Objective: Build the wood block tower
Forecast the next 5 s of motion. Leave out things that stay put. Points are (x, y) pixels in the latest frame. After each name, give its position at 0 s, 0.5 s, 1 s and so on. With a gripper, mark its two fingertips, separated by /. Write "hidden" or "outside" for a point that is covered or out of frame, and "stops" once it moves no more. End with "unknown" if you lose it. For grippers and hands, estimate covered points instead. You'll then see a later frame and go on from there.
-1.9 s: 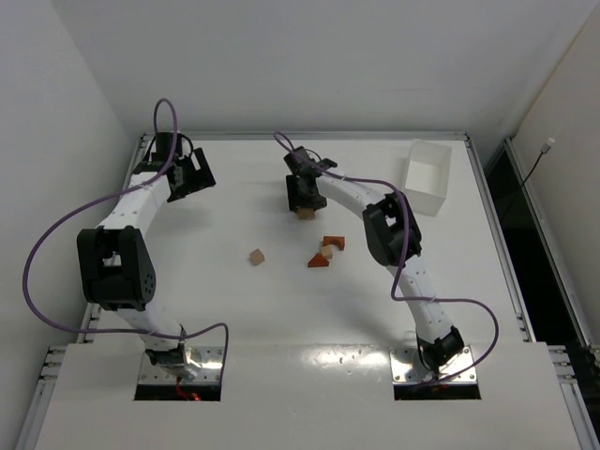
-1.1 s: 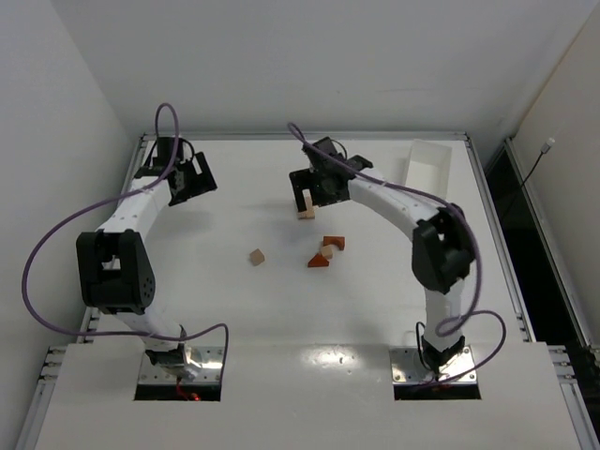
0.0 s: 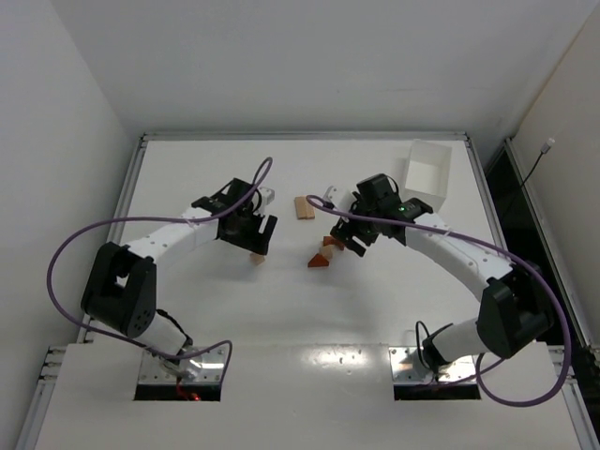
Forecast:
light wooden cube: (257, 257) hidden hidden hidden (257, 257) (277, 221) (298, 196) (304, 197) (301, 194) stops
robot's left gripper: (246, 245)/(266, 253) (249, 257)/(264, 264) (252, 257)/(264, 267) (256, 250)/(265, 261) (258, 256)/(261, 259) (272, 210)/(278, 213) (298, 206)/(304, 207) (308, 194)/(314, 194) (300, 196)/(306, 196) stops
robot's right gripper: (347, 246)/(357, 226) (359, 236)/(372, 218) (361, 234)/(375, 217) (360, 232)/(374, 214) (359, 229)/(373, 212) (360, 228)/(375, 211) (374, 220)/(393, 210) stops

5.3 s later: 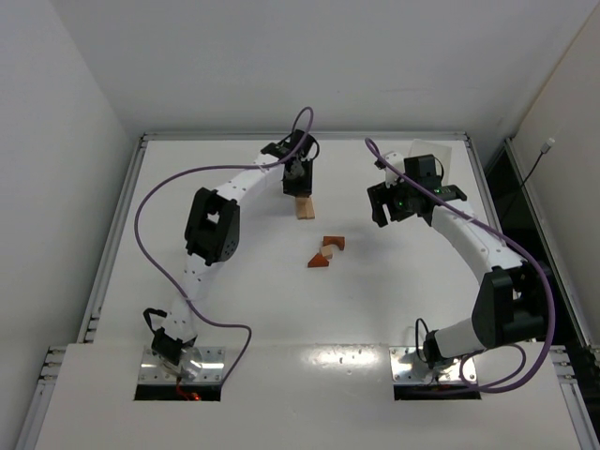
robot's left gripper: (303, 196)/(309, 196) (304, 201)/(310, 201) (304, 203)/(311, 203) (302, 200)/(314, 200) (286, 176)/(307, 177) (176, 176)/(204, 163) (177, 182)/(206, 169) (178, 185)/(206, 173) stops
robot's right gripper: (374, 217)/(392, 208) (373, 217)/(392, 208) (373, 216)/(392, 207) (373, 215)/(392, 206) (368, 222)/(388, 209) (320, 244)/(324, 235) (320, 241)/(327, 237) (326, 247)/(337, 244) (322, 256)/(334, 252) (317, 251)/(330, 246) (323, 254)/(332, 251)

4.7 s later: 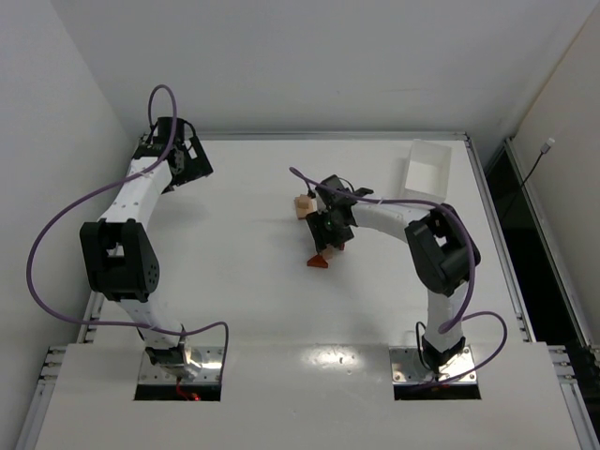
light wooden cube: (329, 252) (330, 248) (322, 237) (305, 217) (304, 218) (303, 215) (304, 209) stops
robot's left gripper: (177, 188)/(206, 175) (175, 188)/(205, 175) (169, 210)/(199, 197) (164, 202)/(194, 189) (165, 200)/(195, 187) (166, 197)/(196, 184) stops
robot's right gripper: (319, 251)/(331, 246) (324, 253)/(331, 251) (319, 227)/(326, 225) (299, 217)/(305, 216) (299, 217)/(306, 216) (300, 217)/(307, 216) (300, 211)/(307, 209) (305, 210)/(312, 208) (302, 209)/(309, 207) (301, 209)/(307, 207) (295, 210)/(312, 206)

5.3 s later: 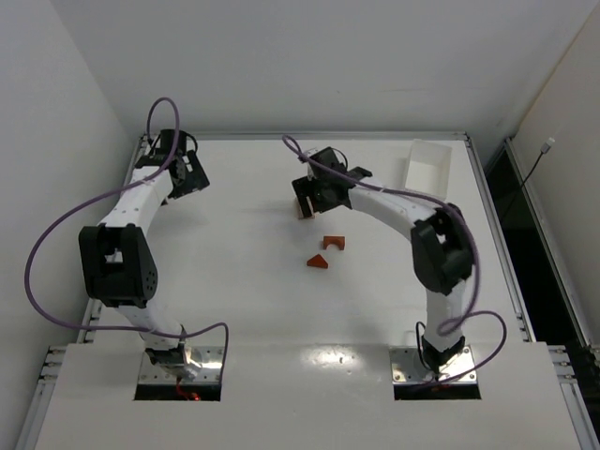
red-brown arch block: (334, 243) (334, 243) (334, 243) (334, 243) (334, 243) (334, 243) (334, 243) (334, 243) (334, 243) (334, 229) (331, 201)
robot's left gripper: (171, 201)/(201, 189) (187, 210)/(218, 203) (205, 208)/(235, 205) (209, 208)/(237, 206) (211, 211)/(239, 208) (211, 209)/(239, 206) (210, 209)/(238, 206) (210, 210)/(238, 207) (210, 210)/(238, 207) (213, 211)/(240, 207) (242, 212)/(252, 201)
robot's right gripper: (303, 213)/(322, 205) (344, 220)/(355, 208) (346, 240)/(350, 227) (333, 238)/(335, 229) (332, 240)/(334, 233) (333, 241)/(334, 234) (333, 240)/(334, 234) (332, 241)/(333, 235) (333, 240)/(333, 240) (333, 238)/(333, 237) (338, 195)/(338, 195)

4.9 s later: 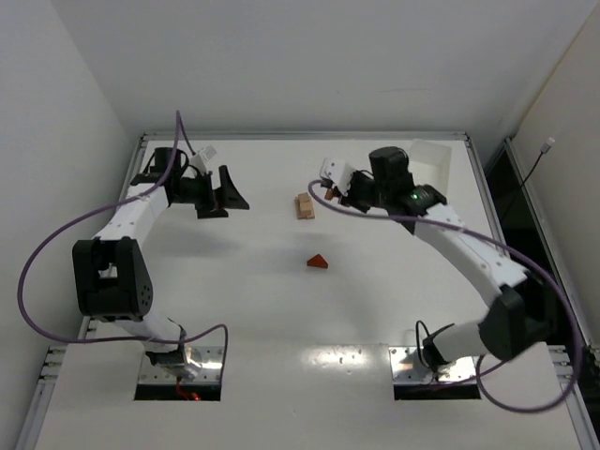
red-brown arch block: (334, 195) (323, 217) (305, 237) (300, 231) (298, 224) (293, 220) (294, 224) (295, 225) stops
robot's left gripper: (231, 214)/(249, 207) (258, 220)/(261, 207) (253, 198)/(269, 208) (268, 218)/(282, 236) (274, 225)/(286, 247) (278, 225)/(290, 249) (282, 220)/(293, 243) (284, 224)/(293, 241) (284, 218)/(295, 239) (286, 223)/(294, 241) (290, 233)/(293, 239)
robot's right gripper: (338, 196)/(338, 195) (324, 219)/(324, 218) (305, 245)/(305, 244) (298, 231)/(298, 231) (297, 227)/(297, 226) (292, 227)/(292, 227) (291, 231)/(291, 231) (293, 234)/(293, 233) stops

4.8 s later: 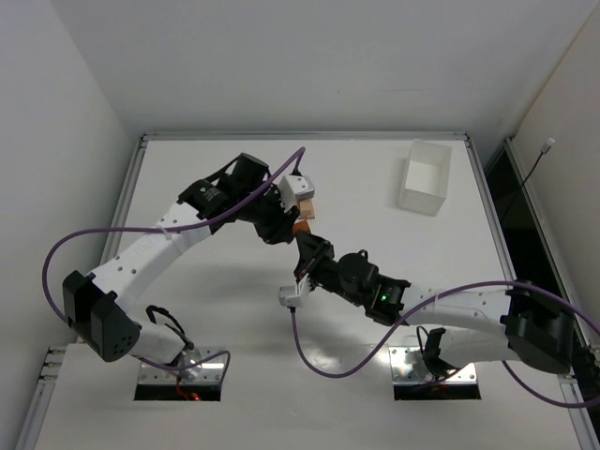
red-brown arch block: (299, 230) (297, 223) (295, 214) (298, 199) (299, 196) (298, 197) (300, 199) stops
robot's left gripper: (290, 232)/(293, 239) (291, 231)/(294, 237) (288, 221)/(293, 227) (289, 208)/(296, 209) (302, 200)/(309, 199) (296, 201)/(303, 200) (299, 201)/(306, 200) stops
robot's right gripper: (295, 237)/(295, 236) (298, 237)/(297, 233) (313, 237)/(315, 215) (394, 216)/(415, 206) (416, 217)/(440, 216) (412, 220)/(434, 219) (413, 220)/(434, 219) (413, 221)/(433, 220) (413, 219)/(432, 219) stops

